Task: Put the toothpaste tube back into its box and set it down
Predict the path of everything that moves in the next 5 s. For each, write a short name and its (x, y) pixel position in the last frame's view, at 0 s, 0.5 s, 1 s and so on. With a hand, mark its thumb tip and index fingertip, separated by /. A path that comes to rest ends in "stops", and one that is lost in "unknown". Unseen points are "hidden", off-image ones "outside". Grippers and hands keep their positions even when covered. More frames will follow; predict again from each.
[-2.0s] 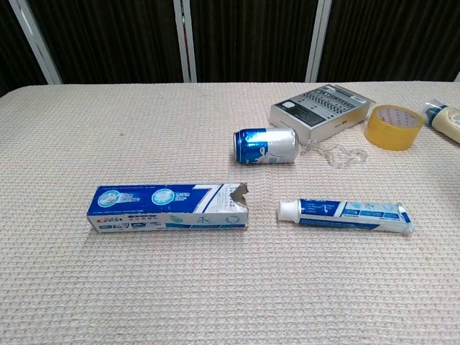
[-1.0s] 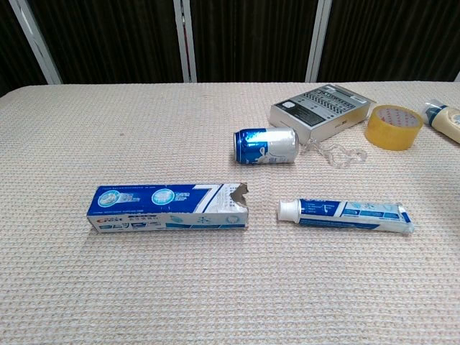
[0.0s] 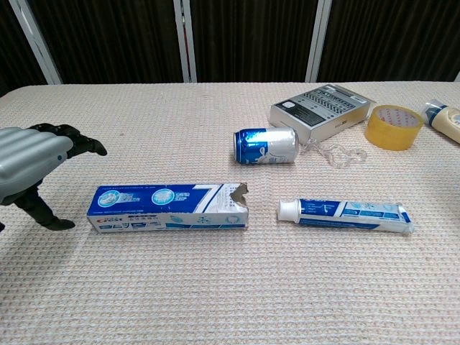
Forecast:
blue and white toothpaste box: (170, 207) (170, 207) (170, 207) (170, 207) (170, 207) (170, 207) (169, 207) (168, 205) (166, 190) (145, 105) (68, 26)
left robot hand: (73, 225)/(105, 153) (90, 230)/(120, 162) (114, 234)/(145, 170) (134, 239)/(161, 175) (158, 237)/(179, 184) (155, 230)/(174, 182) (152, 229)/(169, 185) (154, 226)/(168, 185) (152, 206)/(164, 175) (127, 130)/(127, 83) (57, 40)/(58, 11)
right robot hand: outside outside outside outside outside outside outside outside outside (459, 183)/(442, 148) (424, 200)/(399, 166)

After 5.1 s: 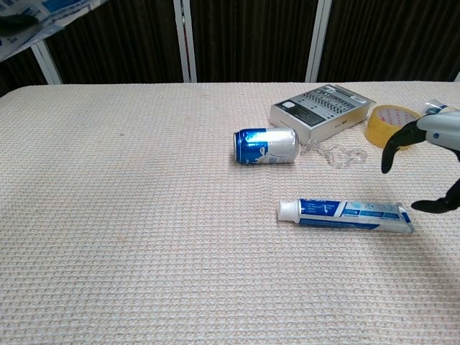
blue and white toothpaste box: (45, 11) (30, 10) (31, 10) (41, 12) (36, 11) (34, 13) (30, 39) (29, 73) (60, 104) (123, 121) (168, 122)
blue and white toothpaste tube: (345, 215) (345, 215) (343, 215) (341, 216) (353, 214) (351, 195) (357, 132) (366, 77) (353, 28) (334, 7) (334, 6)
left robot hand: (37, 21)/(40, 0) (24, 12)/(24, 0) (21, 15)/(22, 0) (24, 29)/(29, 0) (10, 29)/(16, 0) (12, 31)/(14, 0) (17, 42)/(7, 14) (8, 106)/(5, 73) (42, 141)/(39, 101) (109, 153)/(109, 110) (154, 154)/(155, 112)
right robot hand: (413, 206)/(385, 172) (395, 218)/(374, 188) (383, 227)/(364, 198) (369, 231)/(349, 203) (379, 227)/(367, 203) (374, 203)/(368, 181) (379, 132)/(377, 108) (395, 67)/(392, 43) (402, 23)/(399, 0) outside outside

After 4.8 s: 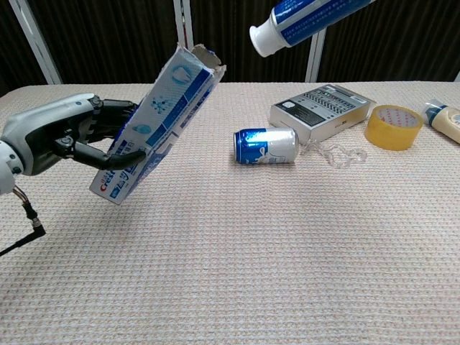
blue and white toothpaste box: (158, 124) (183, 121) (213, 122) (234, 116) (270, 98) (257, 93) (243, 63) (83, 30) (80, 49) (89, 129) (115, 177)
blue and white toothpaste tube: (333, 5) (334, 7) (333, 13) (343, 32) (344, 45) (336, 57) (304, 30) hidden hidden hidden hidden
left robot hand: (144, 155)/(146, 112) (168, 153)/(170, 111) (196, 155)/(198, 112) (214, 150)/(217, 106) (241, 132)/(244, 90) (228, 123)/(230, 82) (210, 97)/(211, 52) (61, 0)/(156, 7) (73, 55)/(108, 40) (86, 137)/(106, 112) (112, 185)/(122, 156)
right robot hand: outside outside outside (390, 7)/(388, 0) (375, 28)/(381, 0) (416, 30)/(410, 0) outside outside outside outside outside

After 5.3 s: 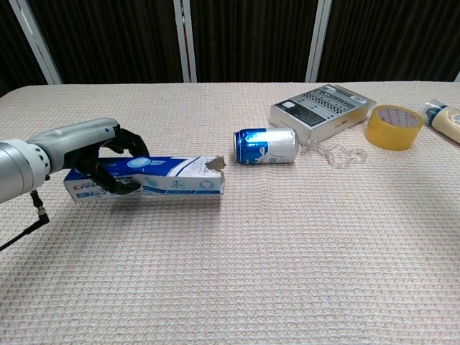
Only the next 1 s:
blue and white toothpaste box: (145, 178) (147, 186) (149, 195)
robot's left hand: (147, 161) (131, 170) outside

